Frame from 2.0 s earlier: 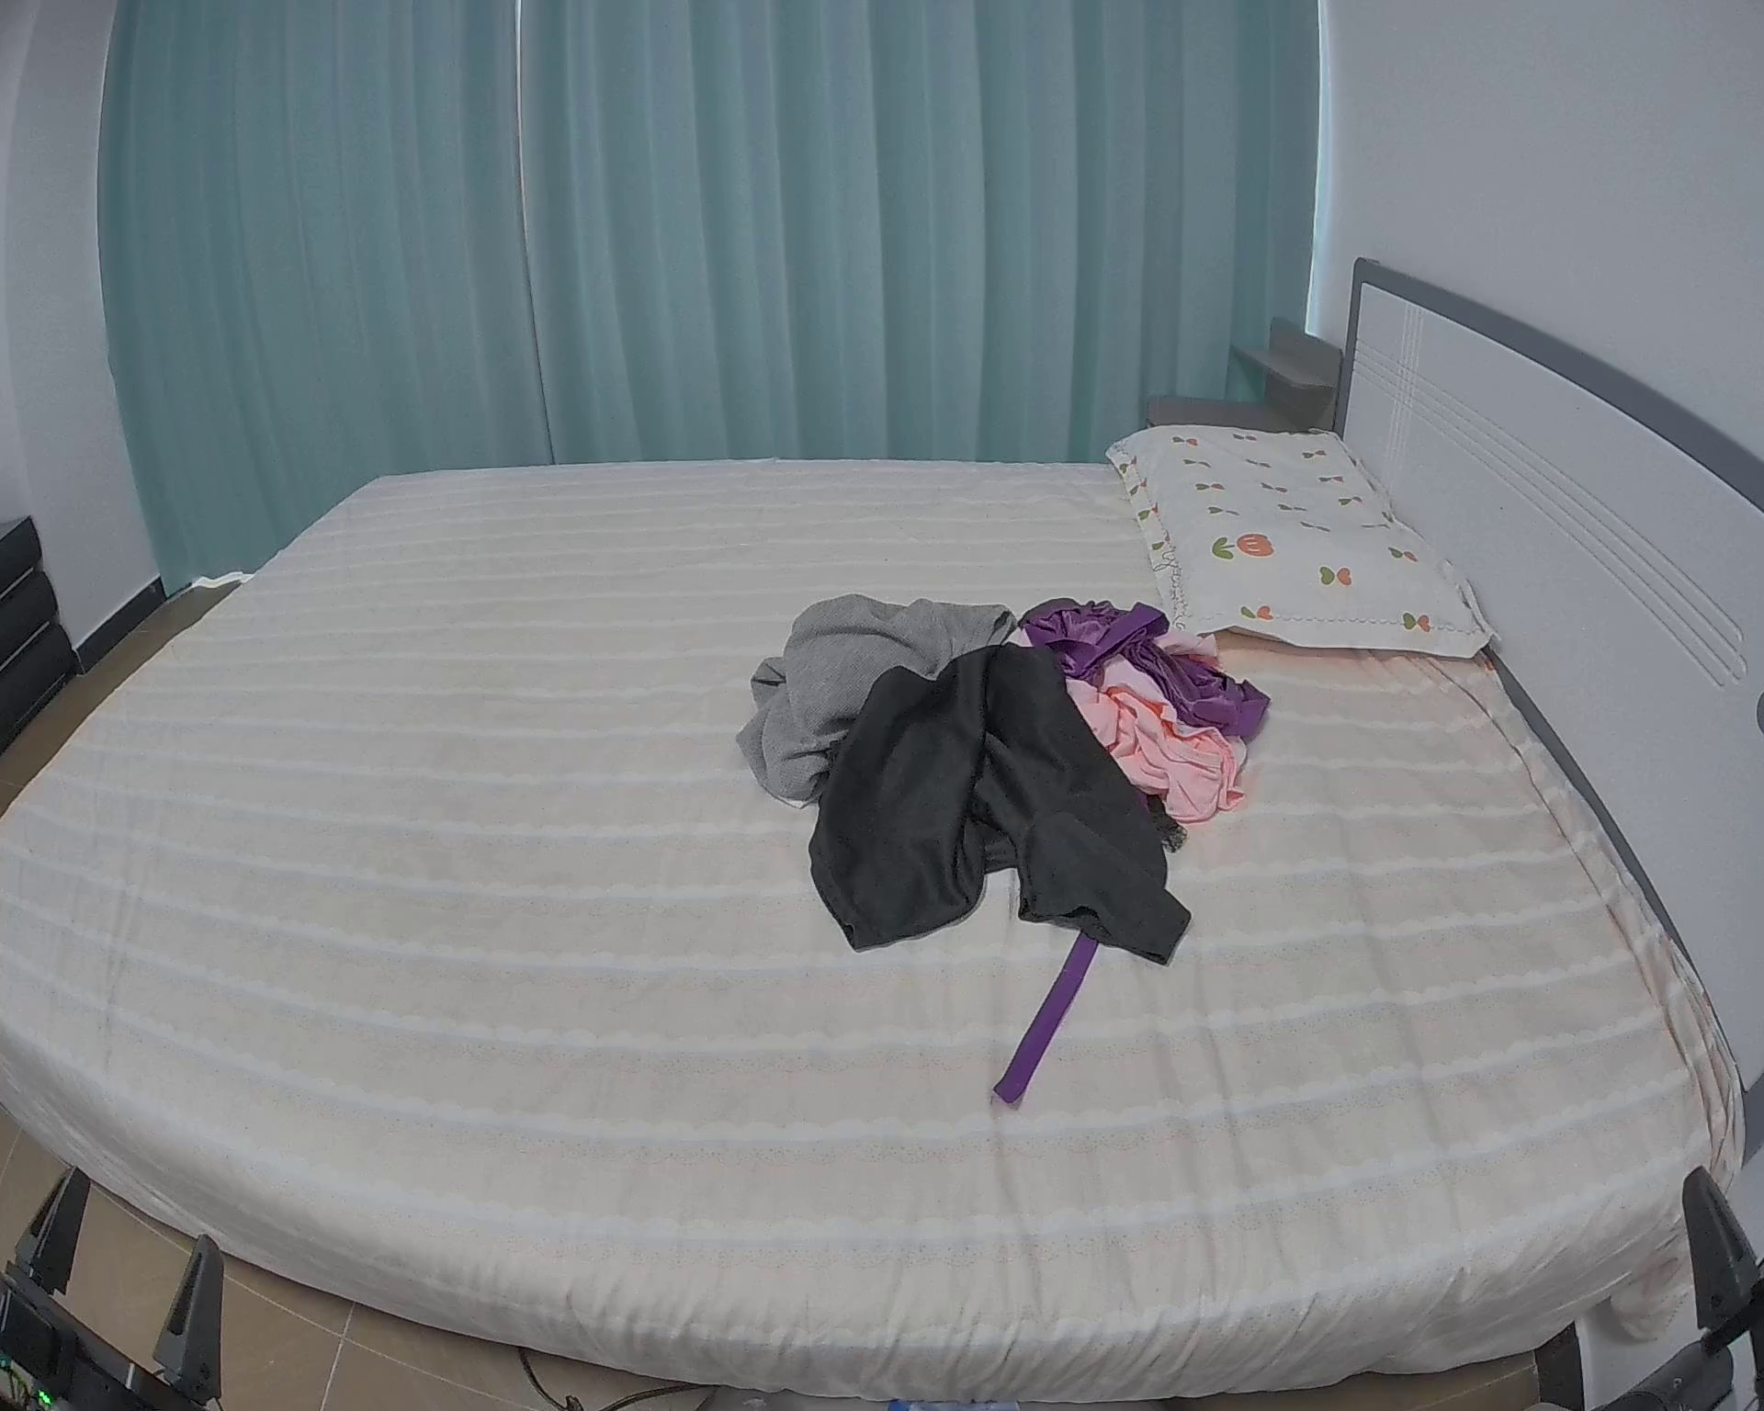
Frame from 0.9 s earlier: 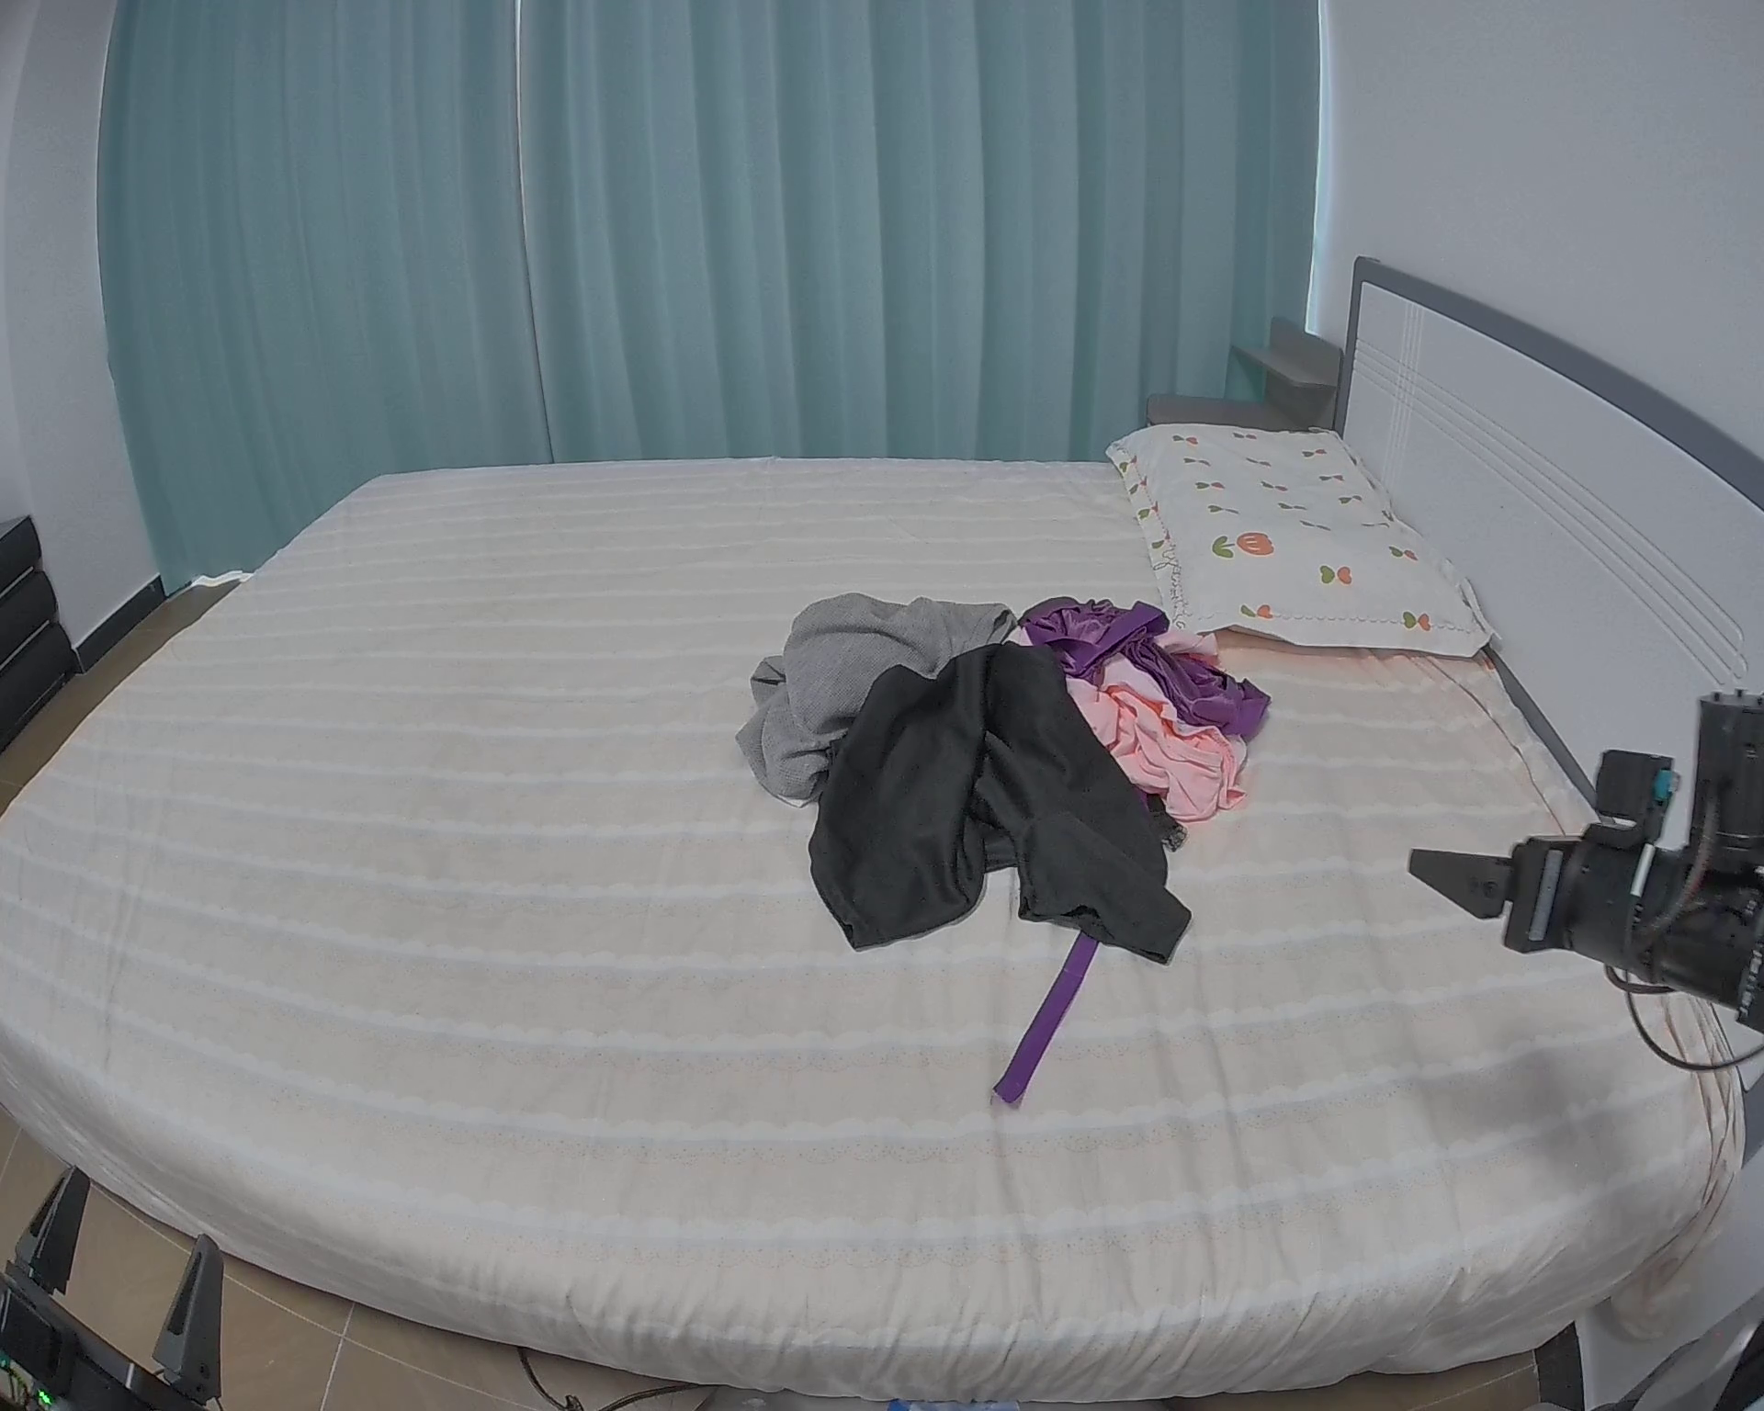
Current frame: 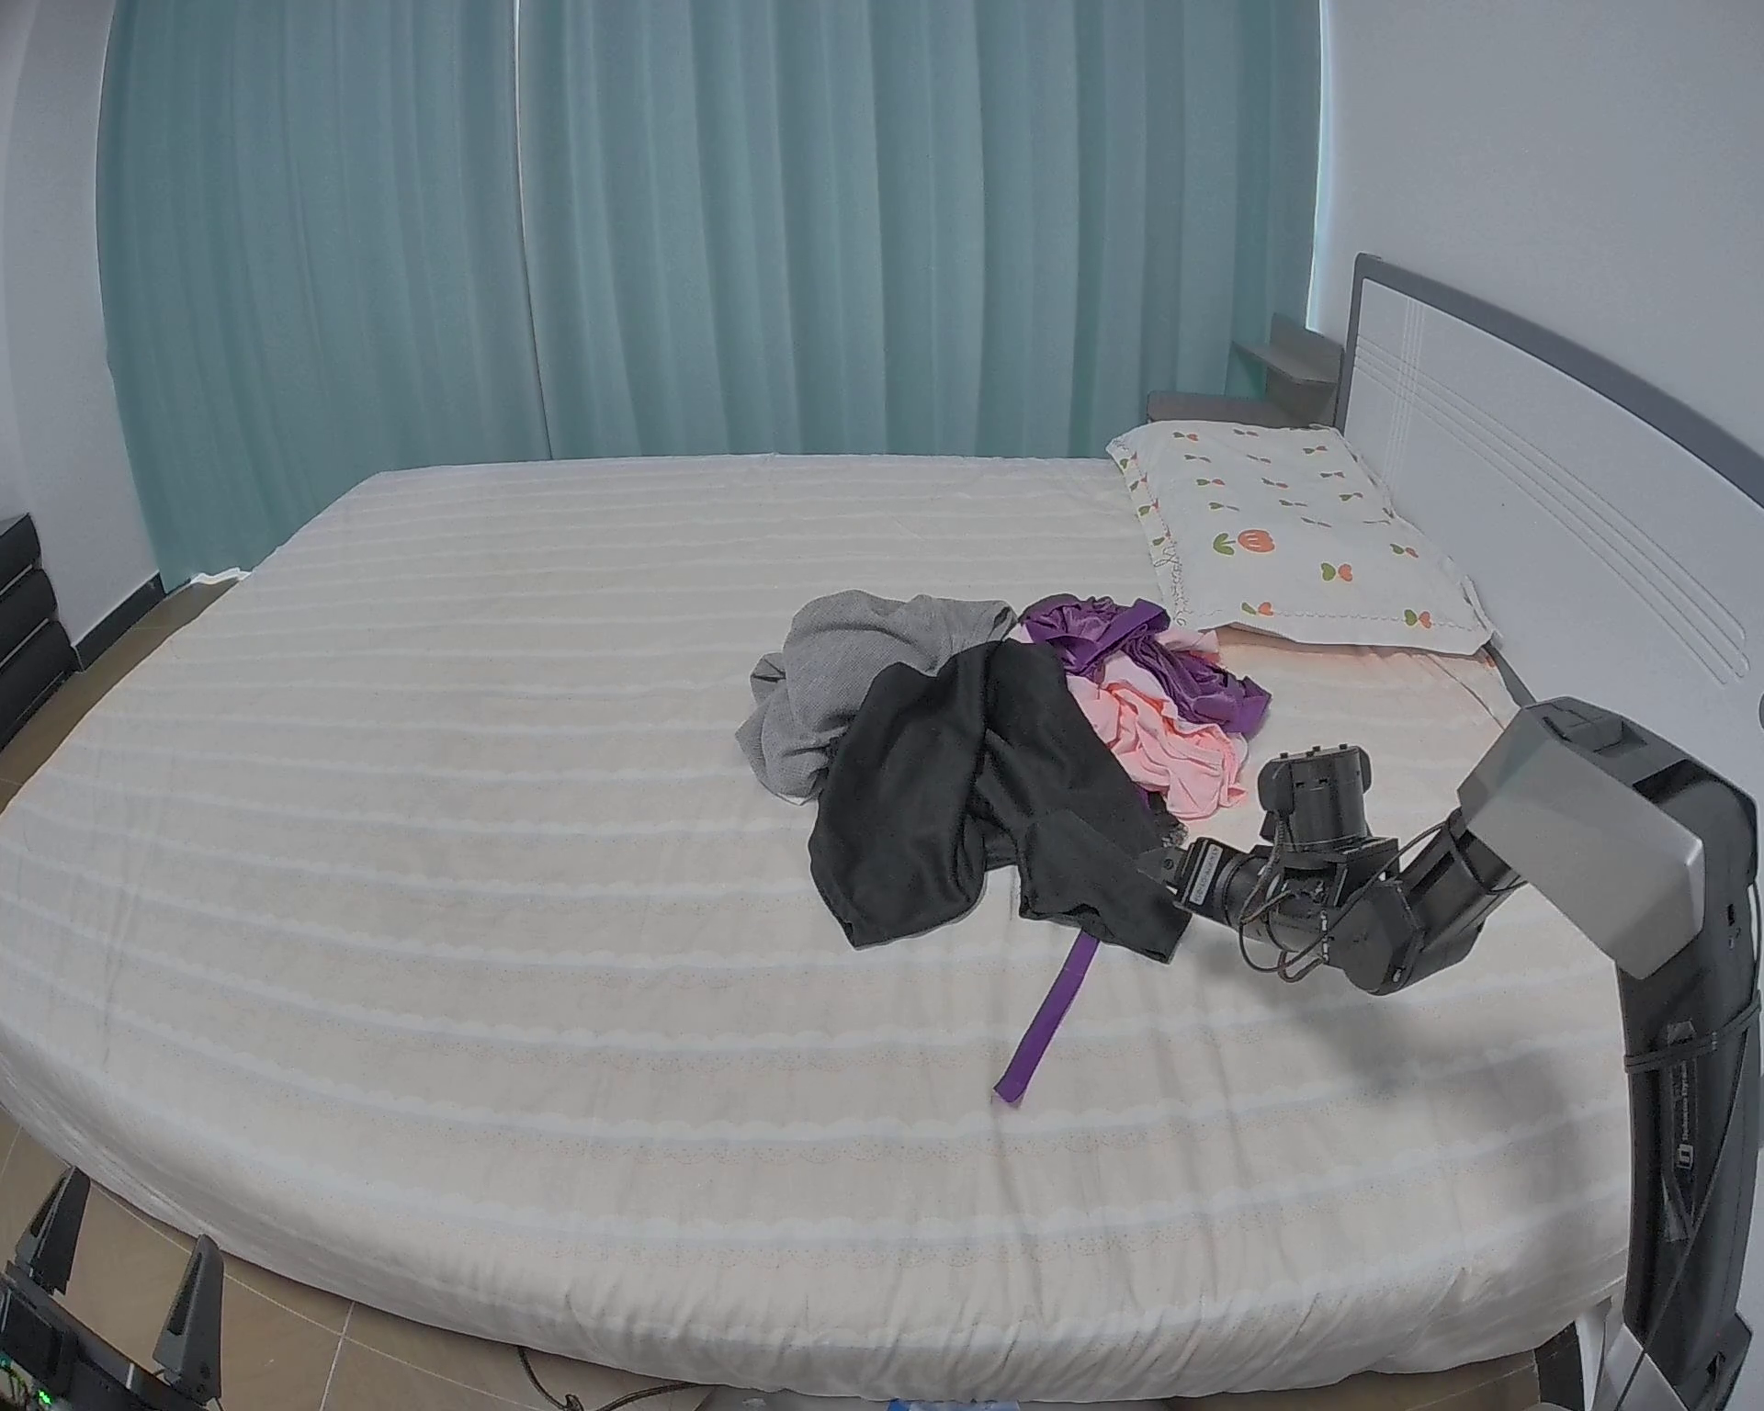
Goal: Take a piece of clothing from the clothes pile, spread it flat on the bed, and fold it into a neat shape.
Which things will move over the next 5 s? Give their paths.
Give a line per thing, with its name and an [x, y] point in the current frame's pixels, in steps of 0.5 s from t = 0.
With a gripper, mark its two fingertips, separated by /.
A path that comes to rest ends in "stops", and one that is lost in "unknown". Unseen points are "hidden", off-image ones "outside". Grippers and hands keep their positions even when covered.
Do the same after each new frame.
black T-shirt: [987, 797] [987, 797] [984, 792] [993, 811] [1043, 842] [1102, 802] [1110, 789] stops
robot's left gripper: [86, 1175]/[210, 1242] [86, 1175]/[210, 1242] [86, 1175]/[210, 1242] [86, 1175]/[210, 1242] [86, 1175]/[210, 1242] [98, 1177]/[224, 1251] [63, 1089]/[171, 1163] [274, 1102]/[398, 1178] [477, 1061]/[608, 1113] [735, 1006]/[874, 1041] [840, 953]/[971, 976]
robot's right gripper: [1147, 865]/[1240, 904] [1108, 886]/[1198, 926] [1125, 897]/[1130, 901] [1171, 917]/[1176, 921] [1236, 776]/[1241, 781] [1312, 507]/[1315, 517] [1301, 514]/[1304, 524] [1299, 514]/[1302, 523] [1291, 519]/[1295, 528] [1304, 502]/[1307, 511] [1305, 450]/[1308, 460]

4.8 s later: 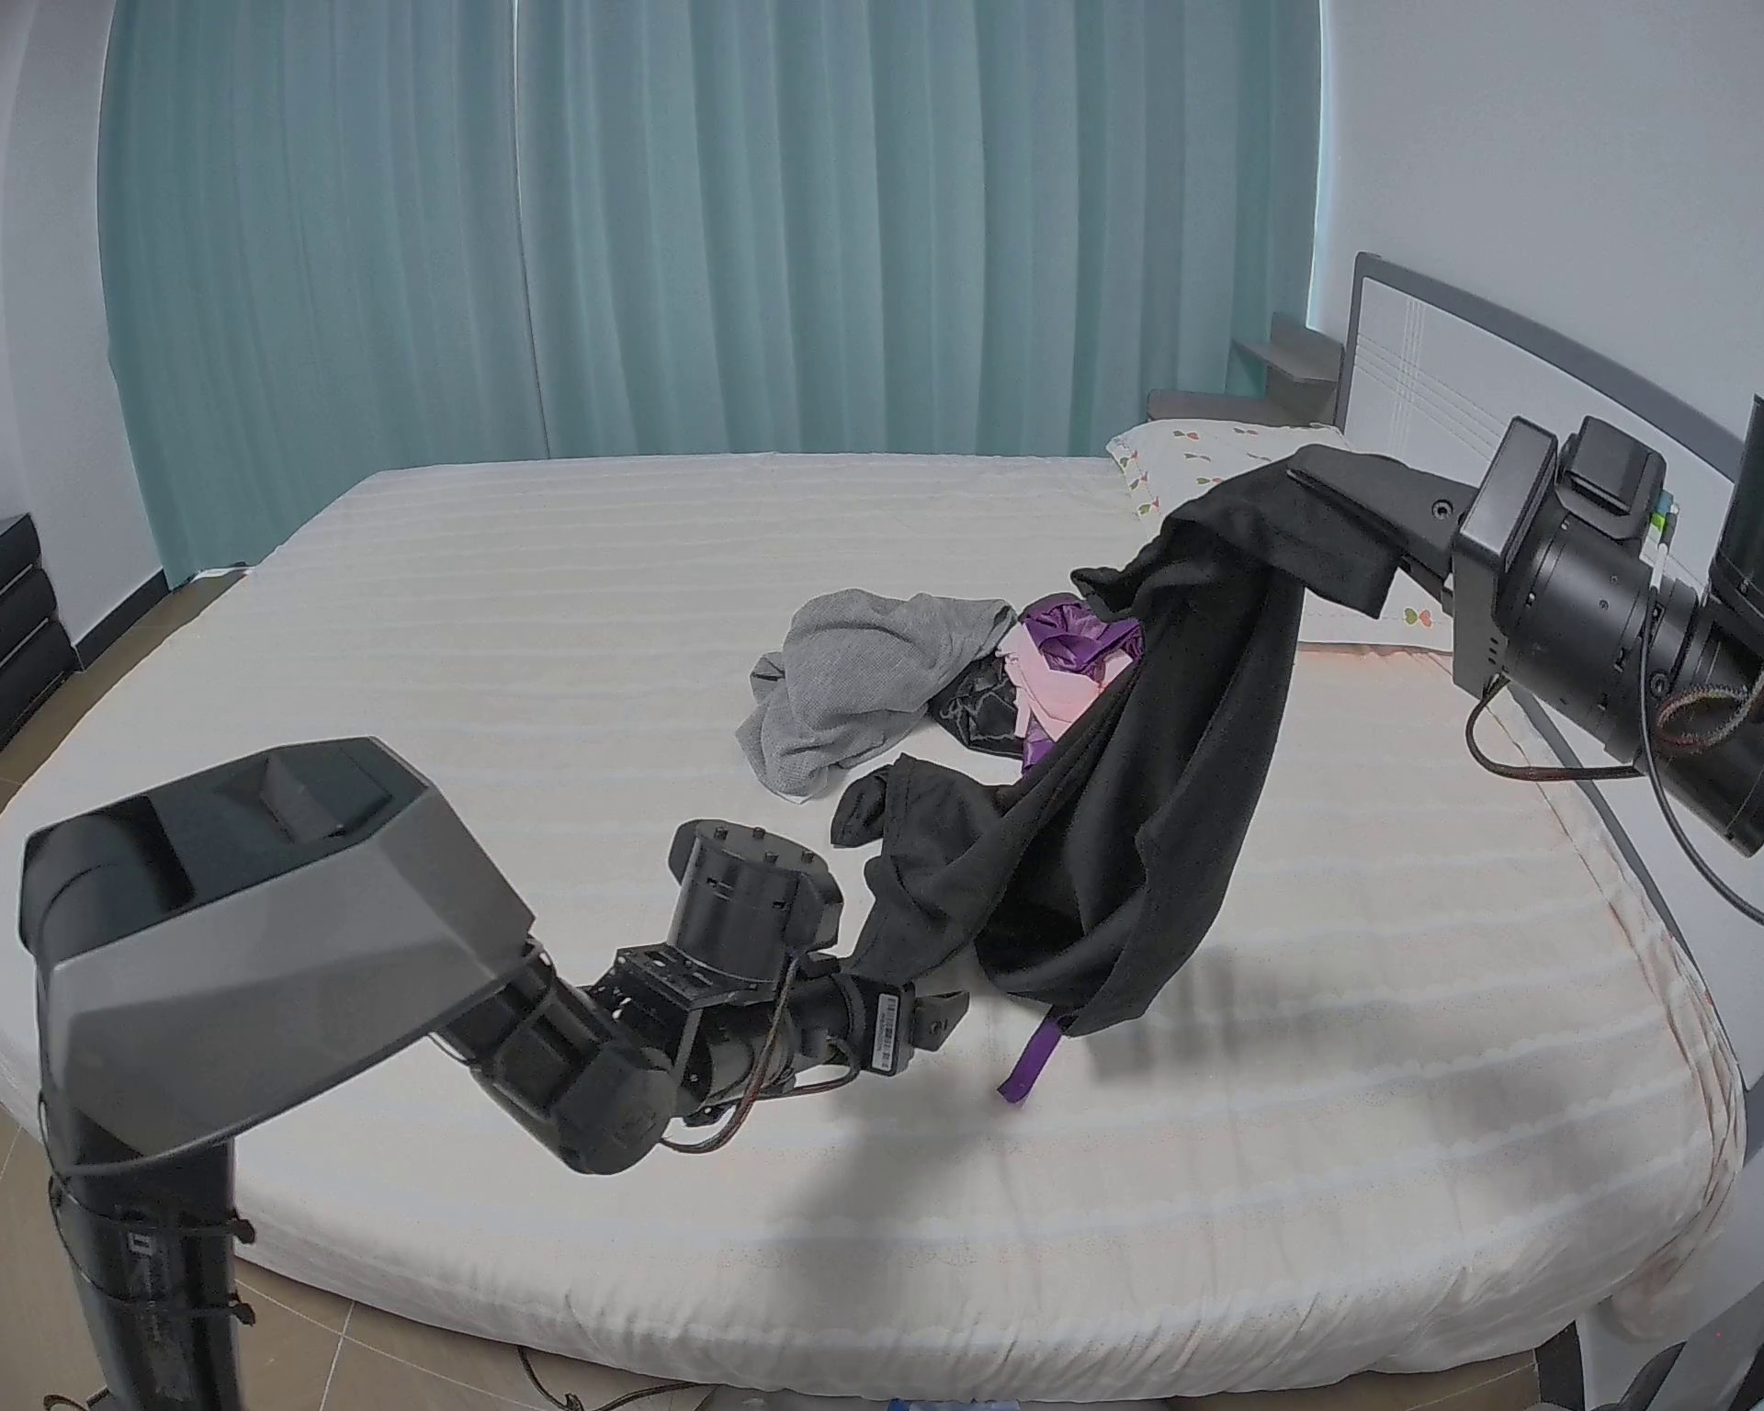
black T-shirt: [1119, 766] [1116, 796] [1112, 826] [1091, 788] [1045, 859] [1016, 918] [1005, 900] [1017, 895] [1045, 899] [1071, 898] [1086, 888]
robot's left gripper: [815, 970]/[951, 997] [863, 941]/[987, 956] [867, 941]/[875, 940] [789, 785]/[798, 782] [737, 735]/[746, 728] [741, 885]/[750, 880] [738, 884]/[747, 879] [725, 868]/[734, 862] [708, 839]/[715, 833] [683, 807]/[691, 800] [671, 795]/[679, 788]
robot's right gripper: [1301, 464]/[1304, 474] [1309, 443]/[1312, 453] [1316, 477]/[1319, 486] [1289, 466]/[1293, 474] [1257, 589]/[1261, 596] [1190, 730]/[1195, 736] [1191, 739]/[1196, 744] [1187, 741]/[1192, 747] [1198, 725]/[1204, 730] [1207, 693]/[1212, 699] [1211, 682]/[1216, 688]

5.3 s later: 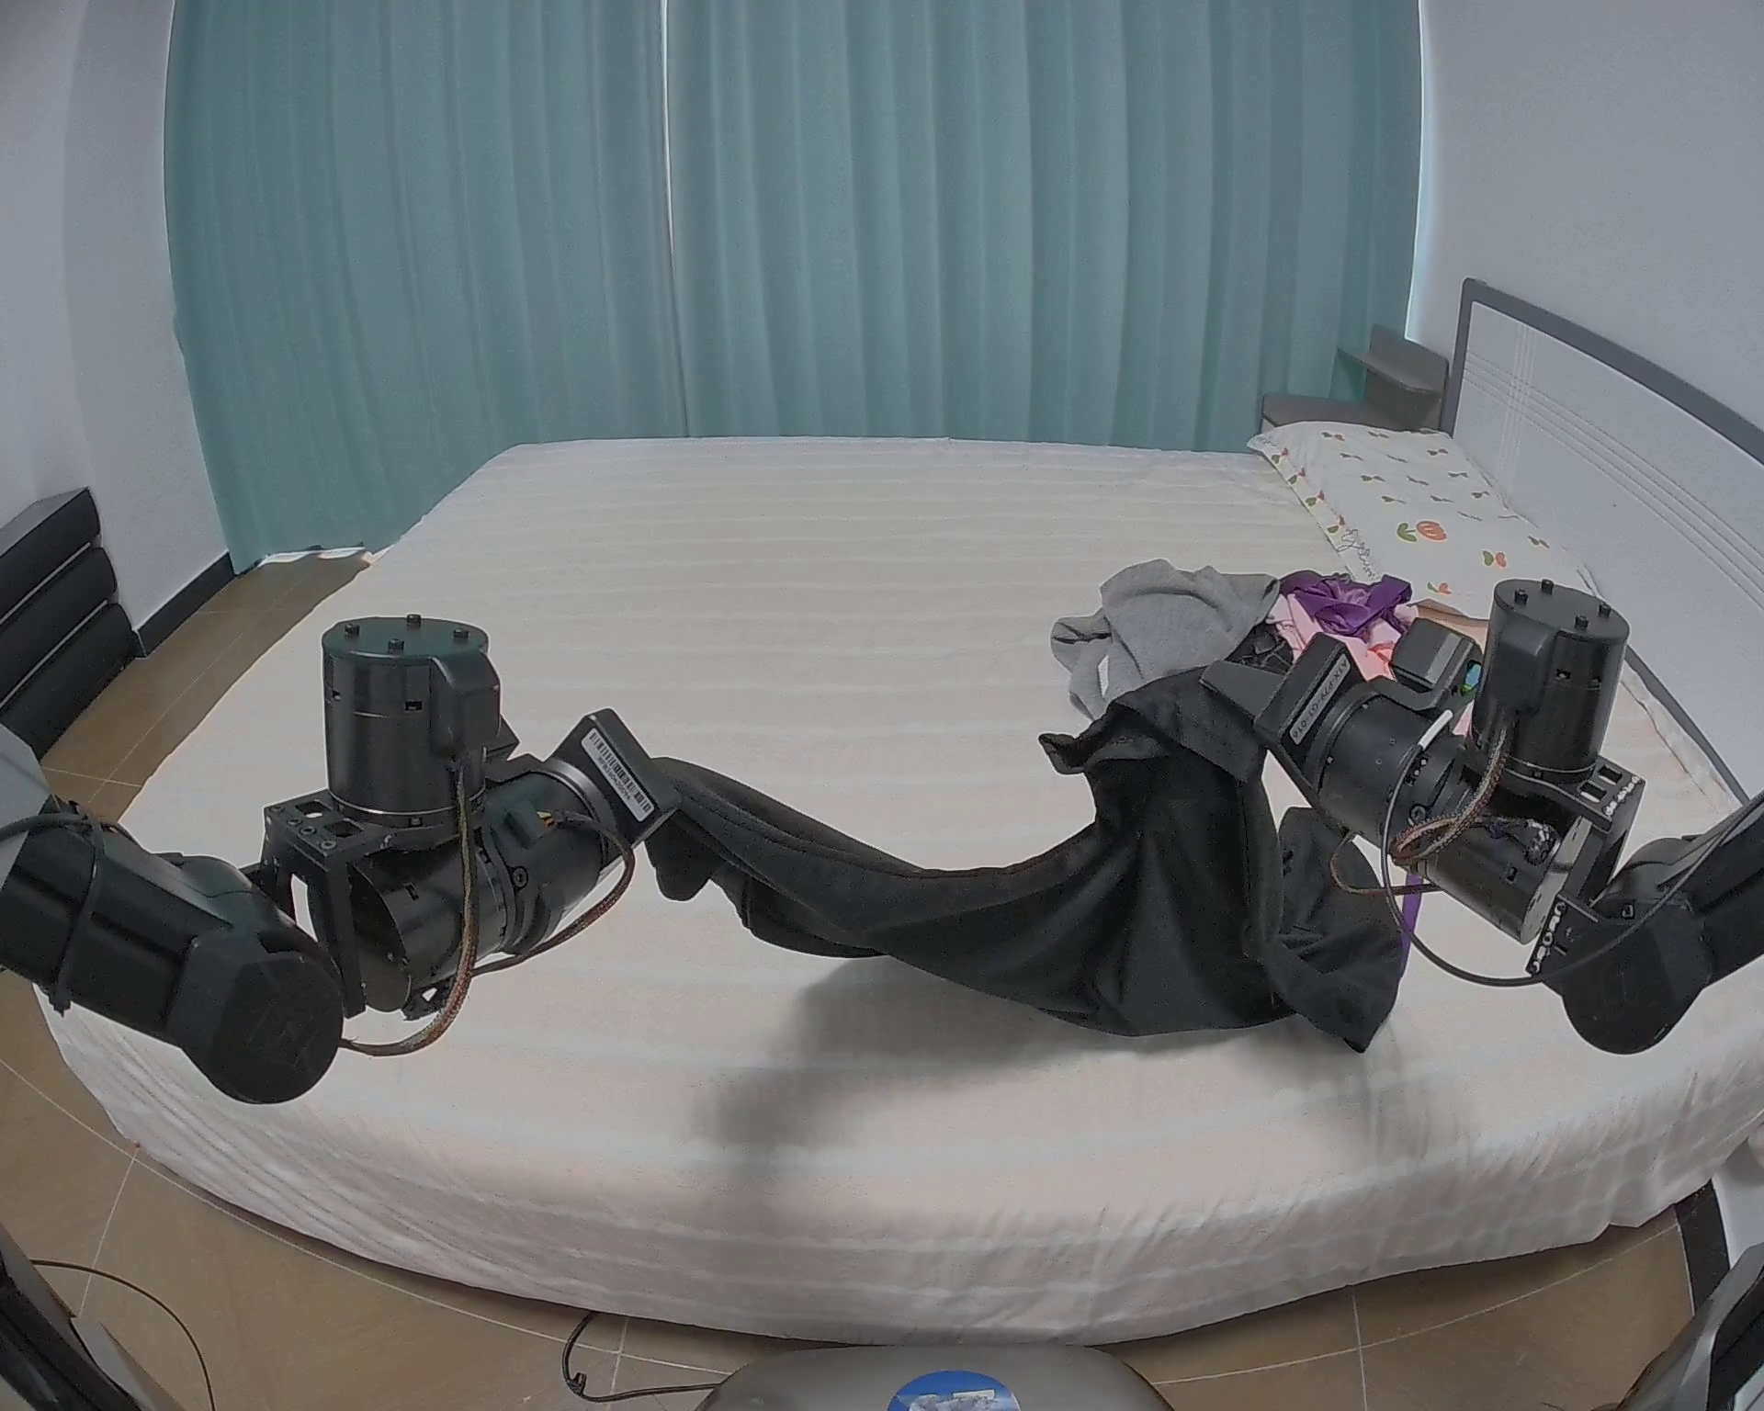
black T-shirt: [1086, 882] [1089, 887] [1089, 918] [1068, 902] [1018, 818] [1002, 788] [1001, 831] [983, 903] [968, 984] [956, 1046] [955, 1070]
robot's left gripper: [662, 786]/[670, 778] [653, 781]/[661, 774] [638, 810]/[645, 803] [600, 873]/[608, 866] [538, 694]/[546, 685] [628, 514]/[636, 505] [670, 590]/[677, 583] [698, 627]/[705, 621] [719, 719]/[726, 713] [709, 818]/[762, 767] [618, 946]/[708, 874]
robot's right gripper: [1213, 679]/[1218, 685] [1203, 683]/[1208, 690] [1228, 735]/[1233, 741] [1348, 724]/[1352, 731] [1558, 386]/[1559, 397] [1416, 325]/[1420, 334] [1322, 386]/[1327, 394] [1287, 439]/[1292, 446] [1238, 549]/[1243, 555] [1161, 696]/[1228, 742] [1220, 764]/[1299, 822]

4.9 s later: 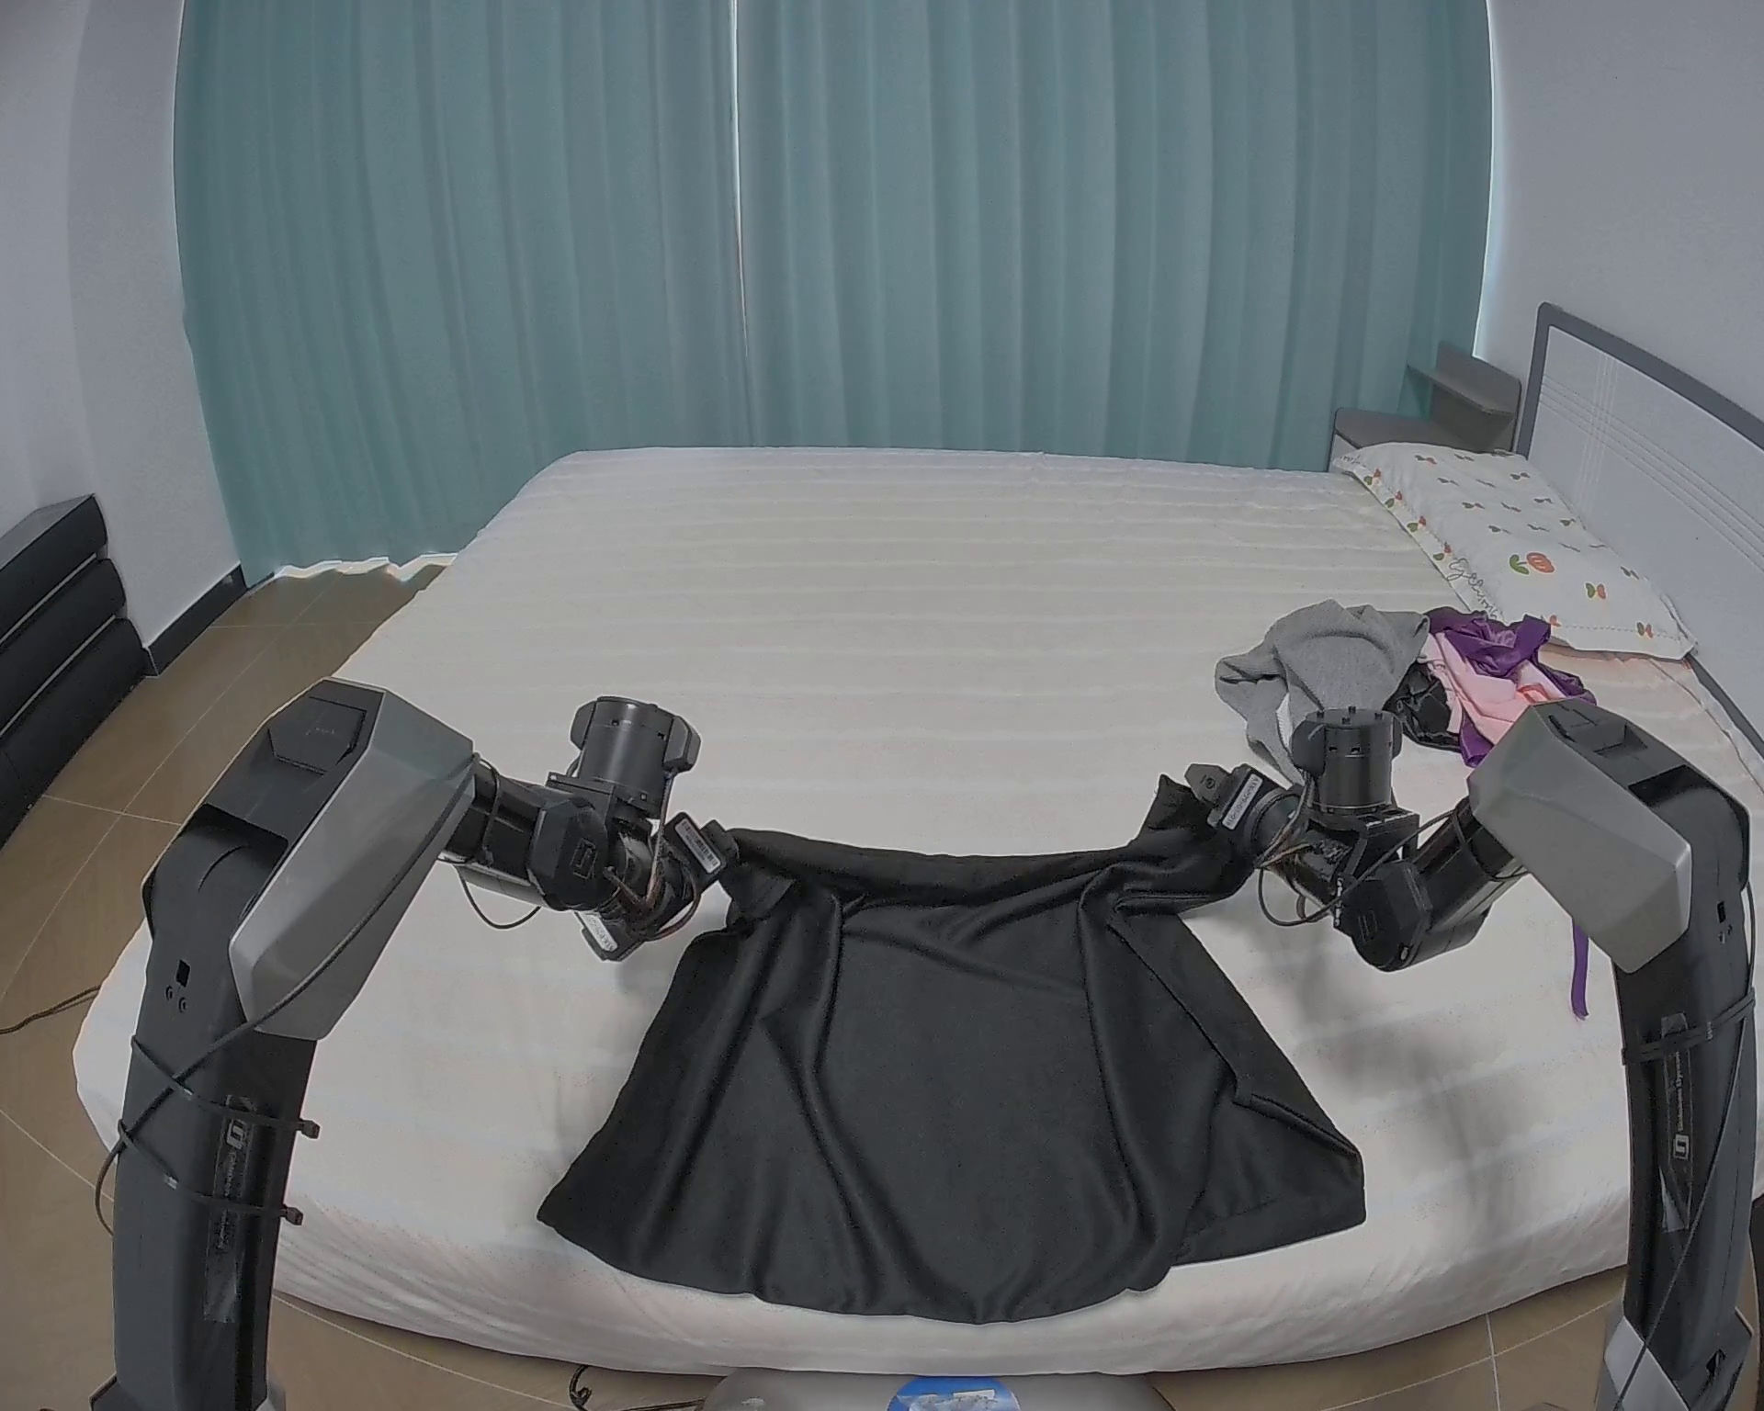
black T-shirt: [956, 1072] [948, 1064] [946, 1066] [945, 1067] [945, 1067] [959, 1056] [971, 1048] stops
robot's left gripper: [636, 936]/[724, 863] [568, 880]/[643, 796] [583, 942]/[666, 862] [589, 989]/[657, 893] [578, 996]/[646, 897] stops
robot's right gripper: [1198, 776]/[1280, 831] [1263, 701]/[1330, 773] [1219, 797]/[1294, 860] [1159, 871]/[1243, 926] [1175, 894]/[1196, 907] [1239, 809]/[1243, 812] [1241, 764]/[1295, 811] [1236, 857]/[1314, 908] [1253, 990]/[1345, 1006] [1235, 1048]/[1329, 1037] [1339, 1024]/[1345, 1024]

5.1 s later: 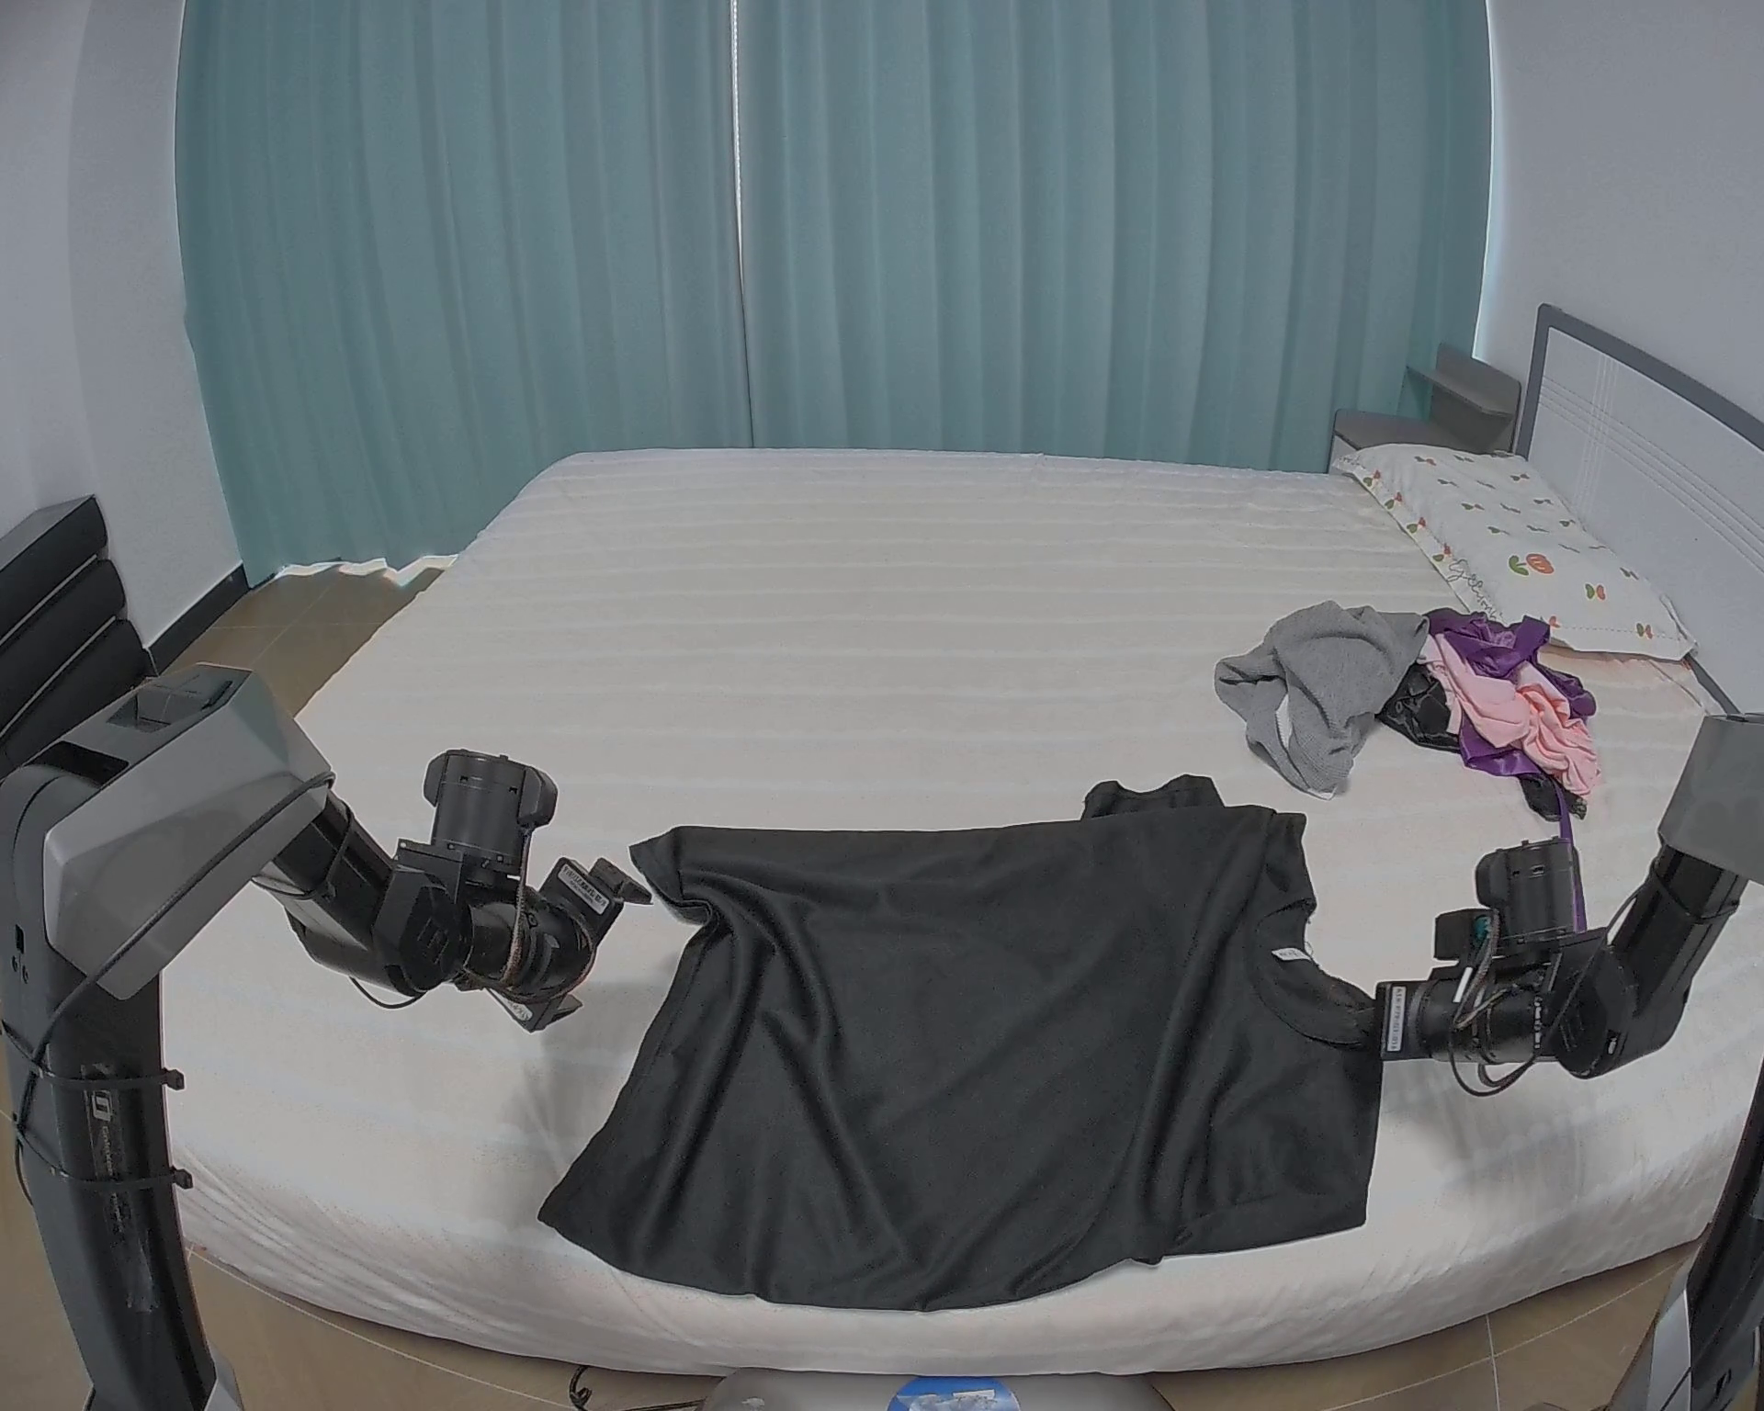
black T-shirt: [984, 1047] [991, 1047] [990, 1026] [987, 1000] [966, 993] [939, 990] [912, 987] [912, 987] [912, 984] [912, 975] [911, 969]
robot's left gripper: [577, 1001]/[644, 902] [576, 1004]/[644, 906] [565, 1024]/[634, 925] [549, 1100]/[623, 1001] [561, 1099]/[632, 995] [560, 1111]/[637, 1008] [482, 1144]/[564, 1055] [469, 1144]/[554, 1065] [493, 1116]/[498, 1111] [460, 1073]/[464, 1068] [456, 1066]/[461, 1060]
robot's right gripper: [1363, 1022]/[1369, 1021] [1372, 1038]/[1439, 1046] [1379, 1002]/[1454, 1035] [1406, 959]/[1462, 1019] [1415, 940]/[1470, 1009] [1404, 966]/[1452, 1045] [1359, 1011]/[1420, 1082] [1349, 1001]/[1408, 1069] [1305, 1036]/[1369, 1097] [1230, 1044]/[1307, 1099] [1238, 1065]/[1260, 1079]

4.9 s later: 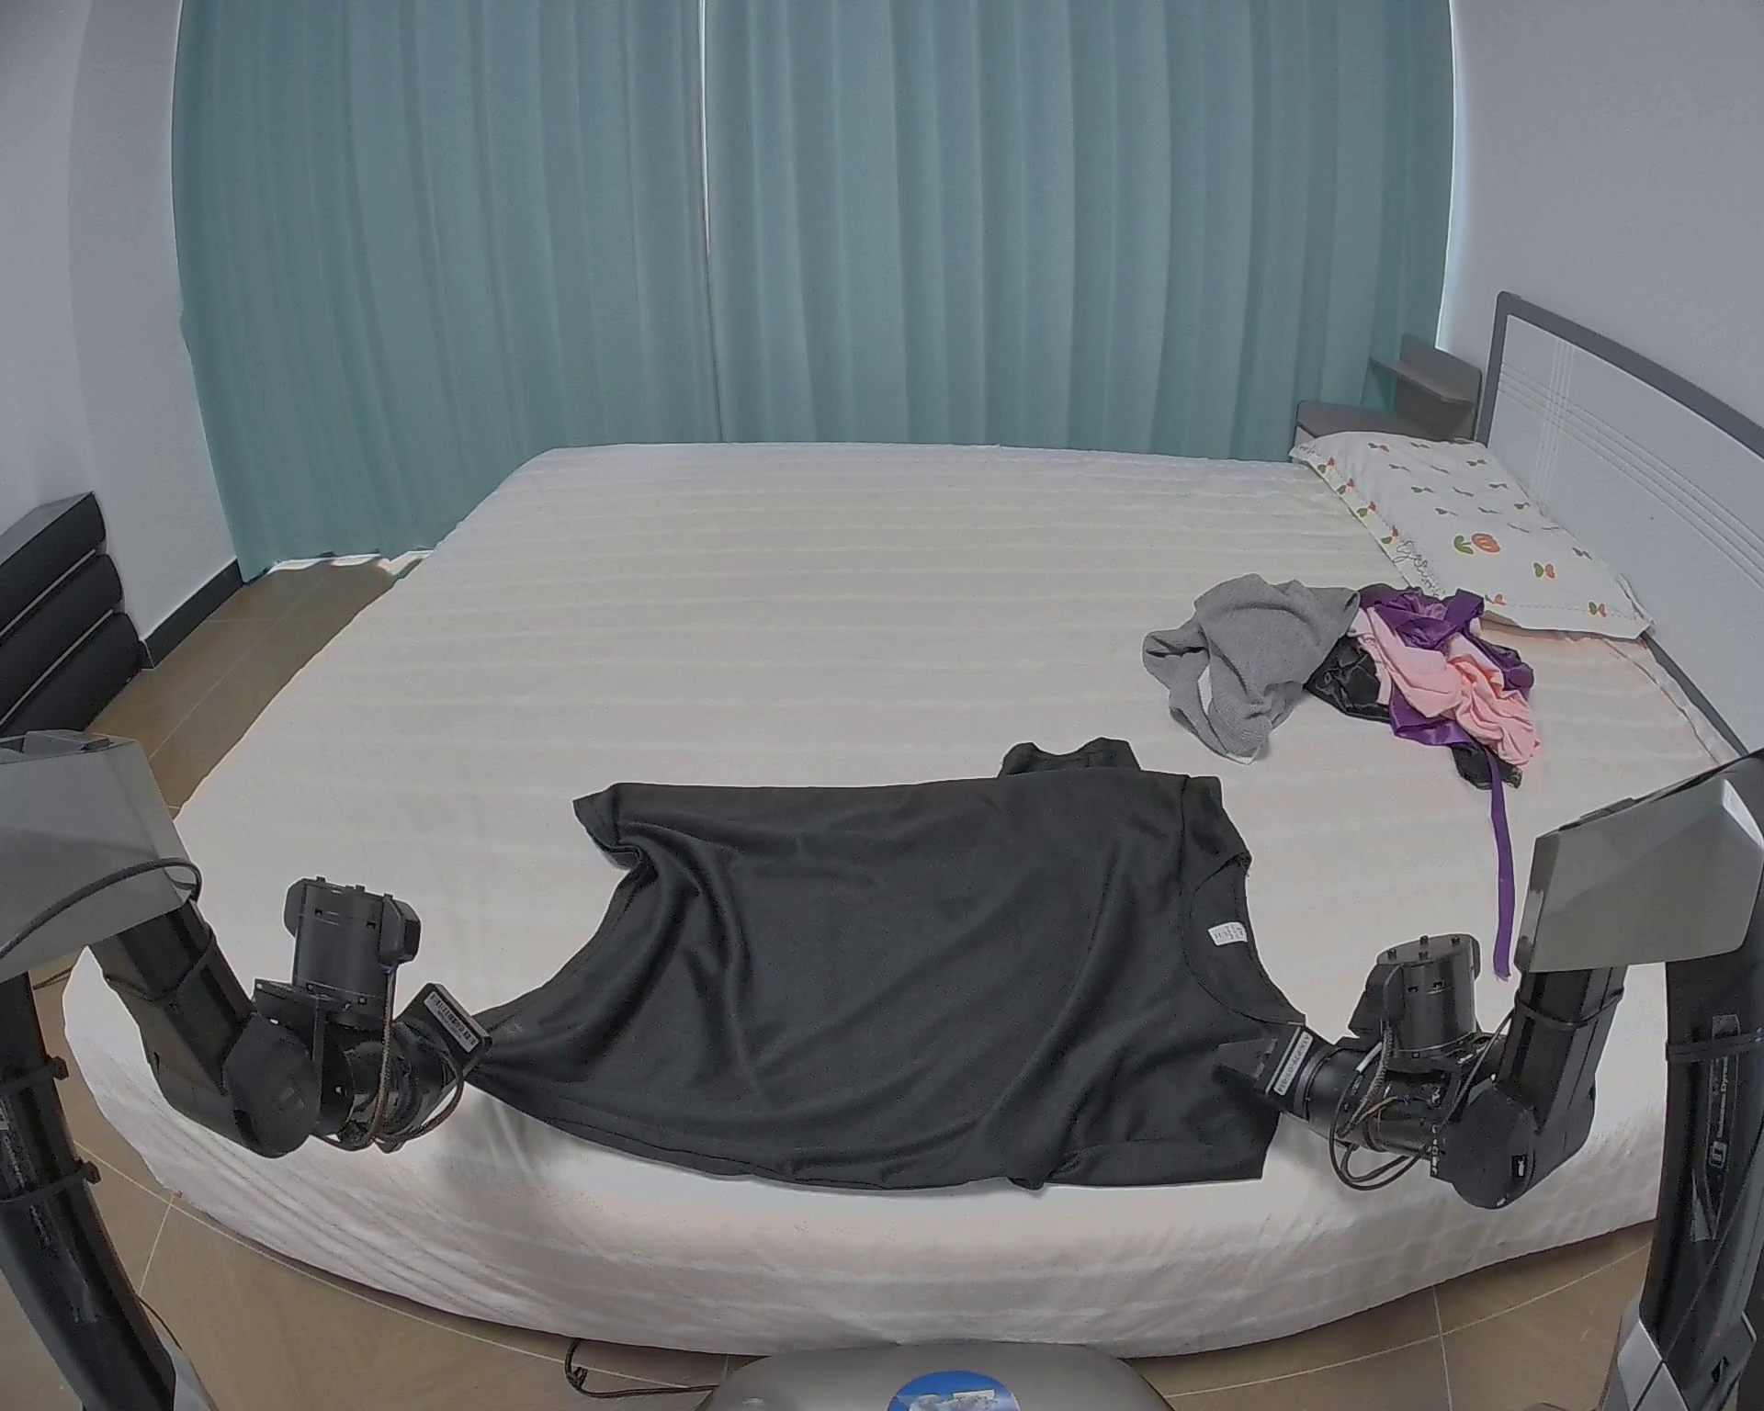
black T-shirt: [912, 973] [908, 952] [905, 919] [896, 909] [896, 912] [896, 912] [896, 912] [896, 912] [907, 929] [923, 964] [921, 990]
robot's left gripper: [456, 1067]/[461, 1061] [452, 1042]/[457, 1037] [443, 1022]/[447, 1016] [443, 1025]/[447, 1019] [445, 1028]/[449, 1022] [447, 1029]/[451, 1024] [447, 1030]/[451, 1024] [448, 1029]/[452, 1023] [444, 1040]/[448, 1035] [431, 1101]/[437, 1098] [445, 1141]/[452, 1139]
robot's right gripper: [1221, 1056]/[1275, 1091] [1259, 979]/[1263, 982] [1252, 820]/[1256, 824] [1199, 759]/[1256, 810] [1190, 803]/[1269, 868] [1149, 946]/[1236, 998] [1081, 988]/[1173, 1032] [1123, 1007]/[1130, 1010] [1204, 1037]/[1209, 1040] [1324, 1167]/[1329, 1169] [1295, 1207]/[1364, 1219]

